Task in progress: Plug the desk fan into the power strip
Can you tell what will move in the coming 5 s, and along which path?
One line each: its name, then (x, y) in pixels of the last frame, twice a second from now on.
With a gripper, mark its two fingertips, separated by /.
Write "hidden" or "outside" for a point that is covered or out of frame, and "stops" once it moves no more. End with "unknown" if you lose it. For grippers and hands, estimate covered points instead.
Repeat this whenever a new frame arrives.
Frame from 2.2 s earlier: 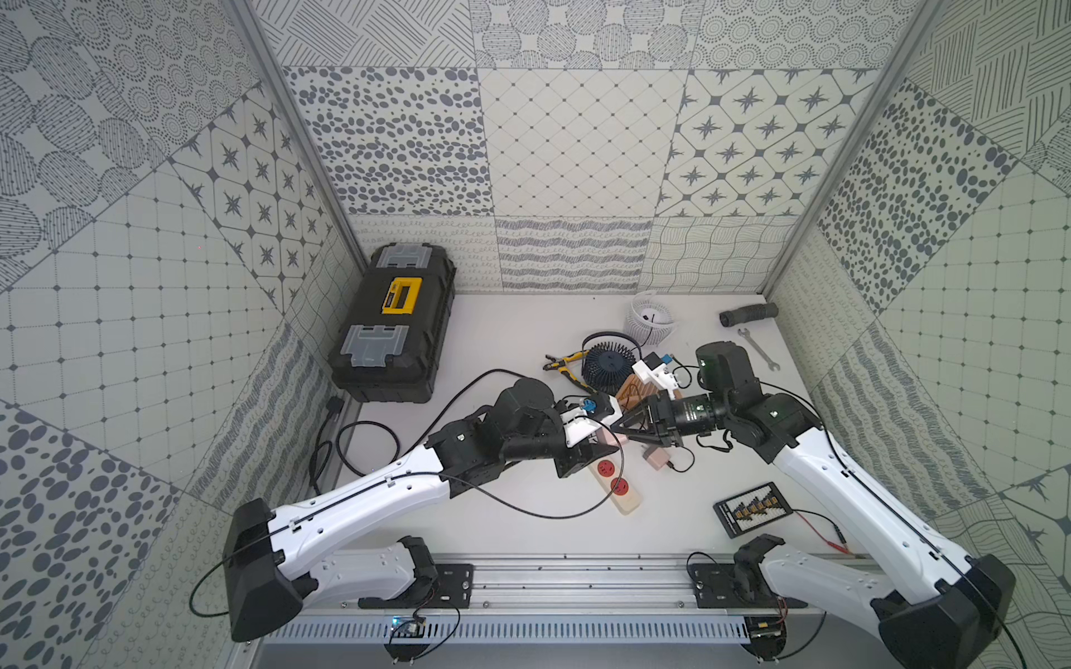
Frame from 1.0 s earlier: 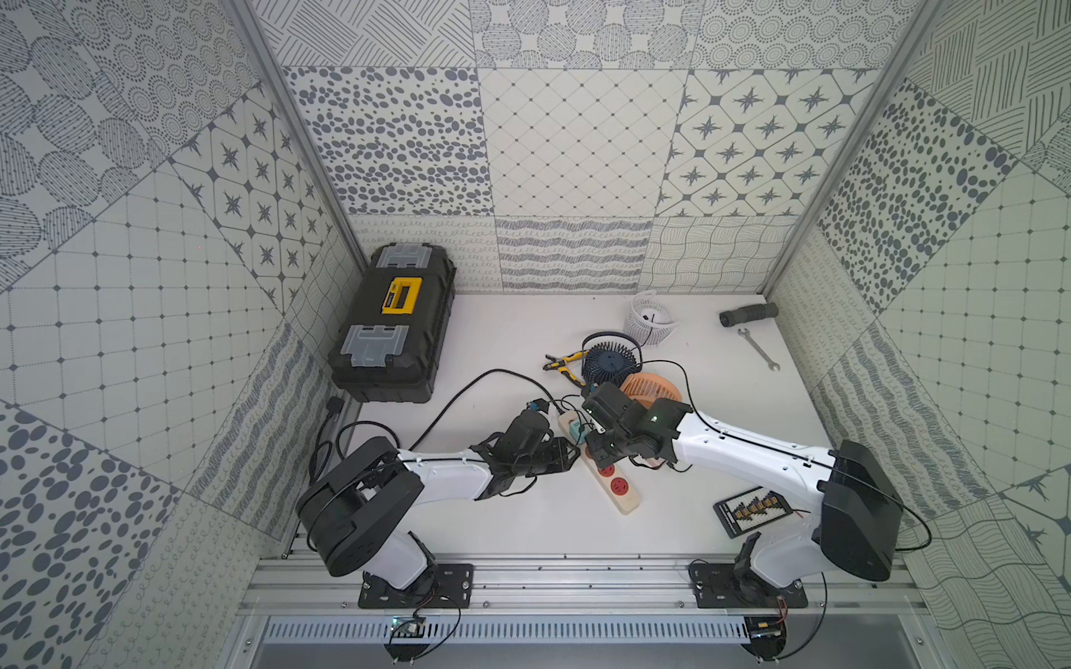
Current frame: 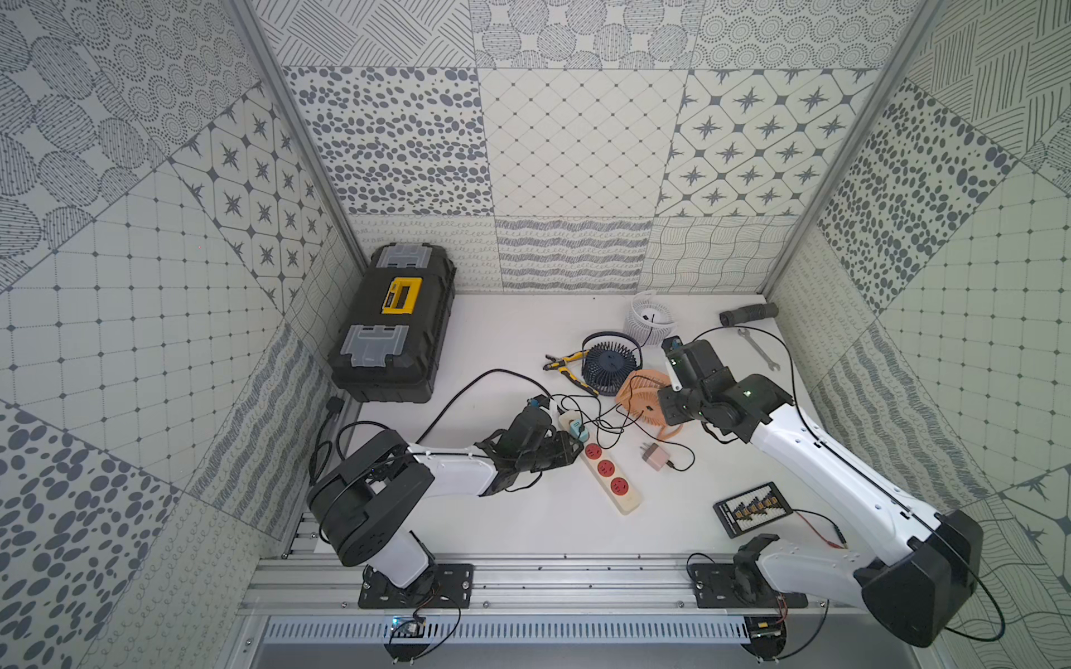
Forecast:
right gripper: (659, 405)/(668, 423) (695, 389)/(702, 410) (681, 414)/(689, 433) (629, 432)/(637, 447) (597, 439)/(607, 455) (585, 441)/(596, 460) stops

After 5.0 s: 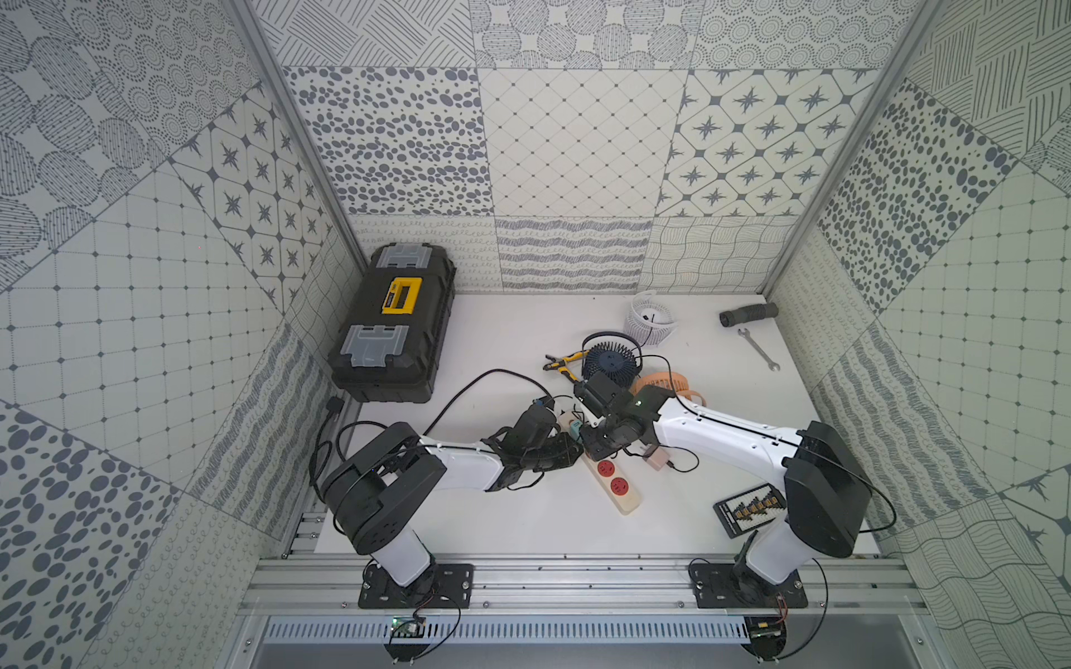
left gripper: (582, 445)/(576, 458) (579, 445)/(574, 458) (574, 443)/(569, 458) (571, 443)/(566, 458) (567, 445)/(562, 460) (566, 442)/(560, 460) (567, 439)/(558, 460) (569, 444)/(556, 467) (571, 450)/(556, 472) (571, 451)/(556, 470) (581, 438)/(570, 454)
right gripper: (584, 442)/(594, 460) (579, 445)/(589, 462) (576, 450)/(587, 468) (574, 455)/(584, 473) (571, 458)/(581, 478) (579, 453)/(589, 474) (610, 441)/(620, 464) (642, 442)/(650, 467) (633, 449)/(643, 472) stops

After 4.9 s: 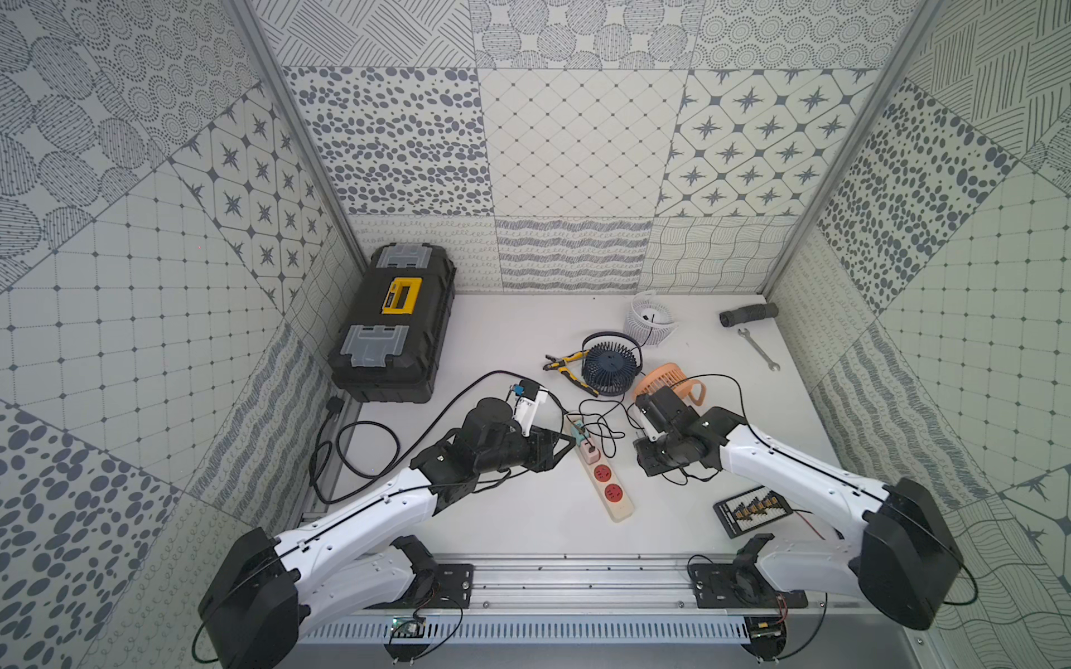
pink plug adapter: hidden hidden (605, 450) (603, 451) (593, 431) (578, 398) (583, 385) (589, 388) (598, 393) (606, 408) (611, 418)
left gripper: (577, 438)/(566, 455) (594, 437)/(588, 449) (604, 440)/(602, 450) (606, 442)/(604, 451) (592, 428)/(590, 437) (578, 399)/(575, 407) (582, 388)/(580, 397) (587, 390)/(586, 398) (586, 393)/(584, 404) (594, 405)/(593, 415) (601, 413)/(600, 423)
right gripper: (636, 453)/(646, 473) (616, 452)/(624, 467) (604, 453)/(612, 465) (603, 457)/(612, 470) (604, 445)/(627, 473) (598, 413)/(611, 433) (595, 386)/(604, 401) (589, 378)/(596, 390) (600, 382)/(607, 393) (605, 395)/(613, 407) (607, 404)/(615, 415)

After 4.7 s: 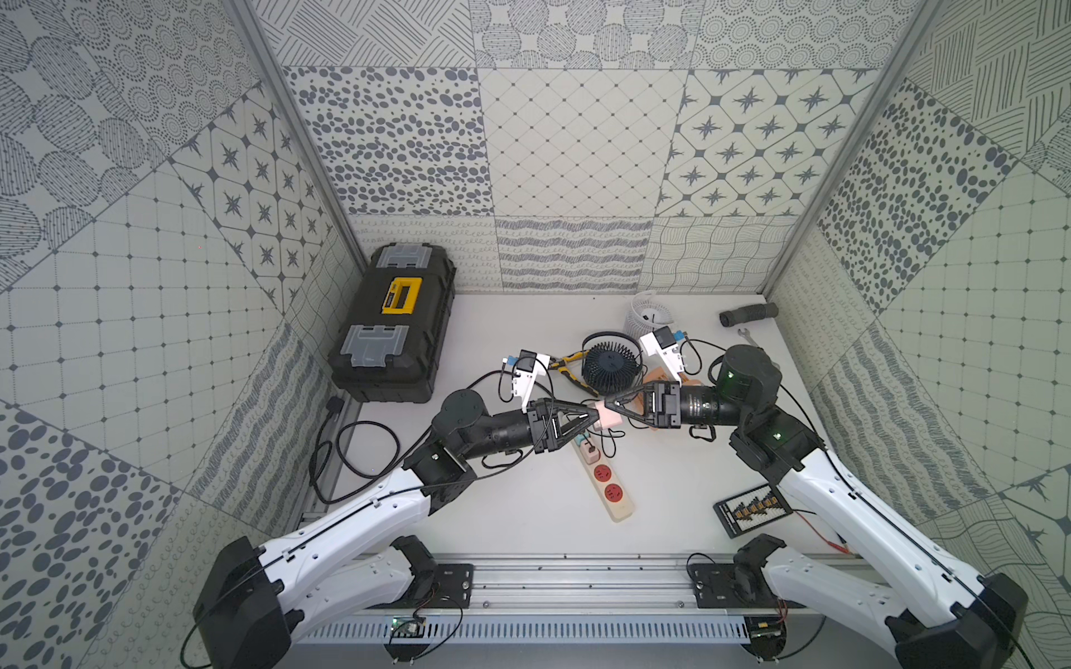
left gripper: (597, 410)/(597, 420) (602, 415)/(601, 425) (601, 417)/(599, 427) (600, 420)/(598, 429) (595, 440)/(594, 449) (585, 470)/(585, 481) (586, 472)/(586, 483) (590, 469)/(588, 481) (590, 468)/(588, 480) (586, 466)/(583, 480) (579, 465)/(576, 478)
right gripper: (606, 401)/(614, 413) (607, 405)/(616, 416) (607, 409)/(614, 420) (607, 414)/(614, 424) (608, 438)/(617, 452) (609, 474)/(621, 494) (604, 471)/(614, 491) (599, 468)/(609, 488) (595, 469)/(606, 489) (590, 471)/(601, 491) (585, 474)/(597, 494)

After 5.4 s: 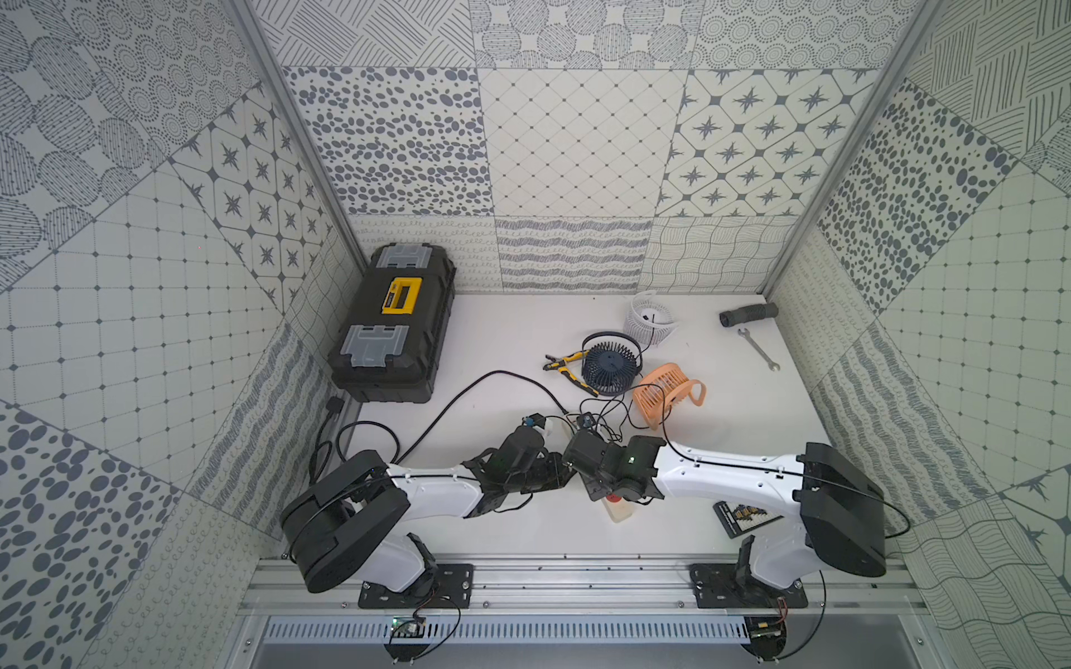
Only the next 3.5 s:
left gripper: (574, 463)/(571, 478) (571, 459)/(564, 477) (564, 454)/(554, 477) (556, 448)/(544, 477) (513, 424)/(507, 455) (474, 413)/(477, 443) (488, 402)/(487, 432) (487, 391)/(487, 421)
right gripper: (582, 478)/(594, 498) (581, 476)/(593, 497) (598, 464)/(610, 490) (621, 448)/(634, 480) (693, 409)/(691, 441) (705, 399)/(701, 427) (689, 391)/(689, 420) (686, 375)/(683, 401)

